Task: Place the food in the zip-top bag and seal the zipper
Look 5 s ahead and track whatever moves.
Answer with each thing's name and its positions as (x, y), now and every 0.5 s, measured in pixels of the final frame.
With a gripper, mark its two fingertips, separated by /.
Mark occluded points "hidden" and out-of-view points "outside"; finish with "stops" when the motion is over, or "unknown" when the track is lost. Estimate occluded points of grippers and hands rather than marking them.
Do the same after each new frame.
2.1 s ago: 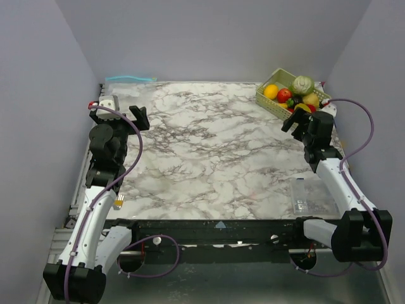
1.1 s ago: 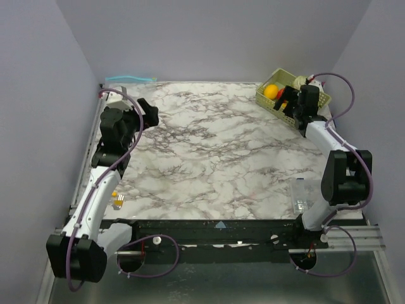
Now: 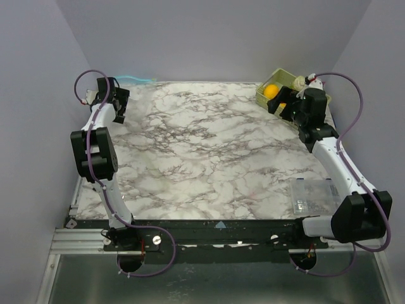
clear zip-top bag with blue zipper: (130, 96) (129, 102) (129, 108) (131, 112) (133, 112) (146, 114) (180, 127) (189, 146) (199, 153) stops
robot's left gripper: (123, 115)/(126, 96) (124, 127)/(127, 108) (126, 135)/(130, 116) (119, 132)/(123, 112) (128, 129)/(129, 119) (143, 125)/(143, 125) (172, 142)/(172, 142) (177, 159)/(177, 159) (180, 163)/(180, 163) stops
robot's right gripper: (269, 102)/(288, 108) (270, 109)/(289, 115) (270, 109)/(289, 116) (269, 111)/(288, 117) (268, 110)/(287, 117) (249, 122)/(268, 127) (235, 136)/(252, 139) (223, 142)/(233, 145) (219, 141)/(224, 143) stops

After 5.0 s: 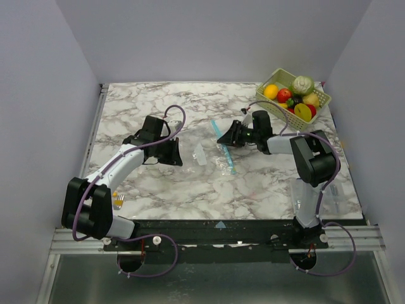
clear zip-top bag with blue zipper: (201, 154) (201, 154) (201, 145) (200, 145) (189, 155) (181, 159) (182, 163) (186, 165) (186, 166) (186, 167) (191, 162)
robot's left gripper: (183, 164)/(183, 164) (173, 153)/(180, 154) (167, 140)/(181, 137) (150, 143)/(168, 139) (188, 124)/(202, 124) (188, 126)/(199, 128) (194, 133)/(205, 135) (199, 135)/(199, 135) (198, 136)/(198, 136) (194, 136)/(201, 138) (190, 136)/(190, 136)
robot's right gripper: (217, 142)/(221, 143) (221, 147)/(221, 147) (213, 145)/(213, 145) (223, 138)/(223, 138) (208, 147)/(208, 147) (198, 148)/(198, 148) (197, 147)/(197, 147) (197, 150)/(208, 147) (207, 143)/(218, 143) (208, 143)/(208, 143) (215, 136)/(215, 136)

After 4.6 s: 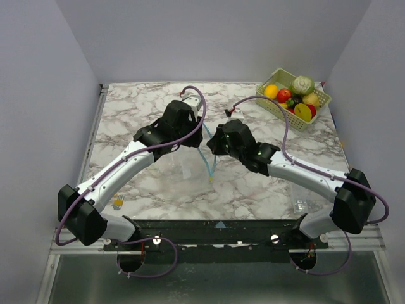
clear zip-top bag with blue zipper: (186, 167) (192, 161) (188, 159) (182, 157) stops
robot's left gripper: (194, 136)/(201, 138) (189, 135)/(189, 135) (188, 133)/(188, 133) (187, 135)/(187, 135) (190, 137)/(190, 137) (192, 136)/(192, 136) (193, 137)/(193, 137) (194, 137)/(194, 137) stops
robot's right gripper: (208, 143)/(208, 143) (216, 135)/(216, 135) (214, 134)/(218, 134) (224, 110)/(236, 112) (274, 86)/(291, 97) (291, 75)/(308, 85) (295, 79)/(312, 86) (294, 90)/(313, 98) (291, 103)/(309, 109) (296, 105)/(307, 108) (298, 96)/(308, 98)

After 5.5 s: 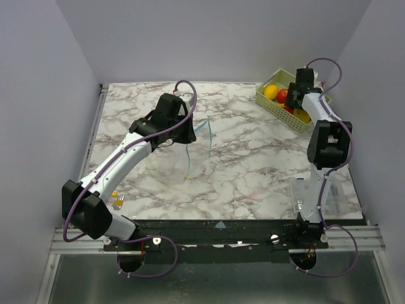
yellow star fruit: (302, 114) (302, 114) (302, 114) (301, 113) (301, 111) (302, 114) (302, 114) (303, 115) (304, 114) (301, 109) (278, 108)
robot's left gripper: (196, 139)/(196, 139) (197, 139)/(197, 139) (197, 139)/(197, 139) (197, 140)/(197, 140) (197, 140)/(197, 140) (197, 140)/(197, 140) (199, 141)/(199, 141) (199, 141)/(199, 141) (199, 141)/(199, 141) (200, 142)/(200, 142) (204, 144)/(204, 144)
robot's right gripper: (292, 105)/(308, 109) (293, 110)/(309, 113) (297, 108)/(306, 110) (299, 98)/(308, 101) (302, 94)/(304, 95) (299, 98)/(305, 100) (295, 110)/(309, 113) (295, 112)/(311, 116) (297, 111)/(309, 114) (299, 103)/(311, 106) (260, 95)/(270, 100)

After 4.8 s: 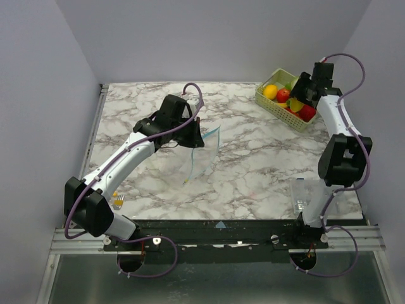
clear zip-top bag with blue zipper: (189, 160) (189, 159) (187, 157) (188, 153) (186, 151) (186, 150) (182, 151) (182, 151) stops
yellow star fruit: (296, 103) (250, 116) (215, 124) (197, 130) (194, 133) (191, 147) (171, 160) (172, 160) stops
robot's left gripper: (204, 144)/(204, 144) (203, 140)/(203, 140) (199, 137)/(199, 137) (191, 131)/(191, 131) (189, 132)/(189, 132) (188, 131)/(188, 131) (188, 131)/(188, 131) (191, 133)/(191, 133) (193, 135)/(193, 135) stops
robot's right gripper: (289, 94)/(300, 100) (214, 119)/(223, 121) (208, 114)/(217, 113) (189, 120)/(199, 118) (183, 125)/(194, 122) (182, 124)/(199, 122) (203, 108)/(223, 110) (265, 76)/(284, 85) (295, 74)/(312, 85) (295, 75)/(312, 84) (295, 79)/(311, 86)

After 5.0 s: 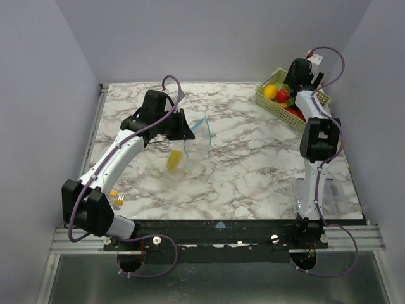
yellow star fruit: (175, 160) (175, 160) (175, 160) (175, 160) (175, 160) (174, 161) (176, 158) (177, 156) (182, 151) stops
green cabbage: hidden hidden hidden hidden (209, 124) (206, 136) (202, 151) (186, 159) (177, 161) stops
robot's right gripper: (295, 79)/(312, 86) (302, 81)/(304, 82) (302, 78)/(304, 79) (248, 101)/(251, 102) (208, 126)/(210, 127) (205, 139)/(209, 140) (204, 144)/(210, 144) (188, 144)/(207, 143) (220, 115)/(237, 118) (273, 91)/(290, 99) (277, 76)/(293, 85)

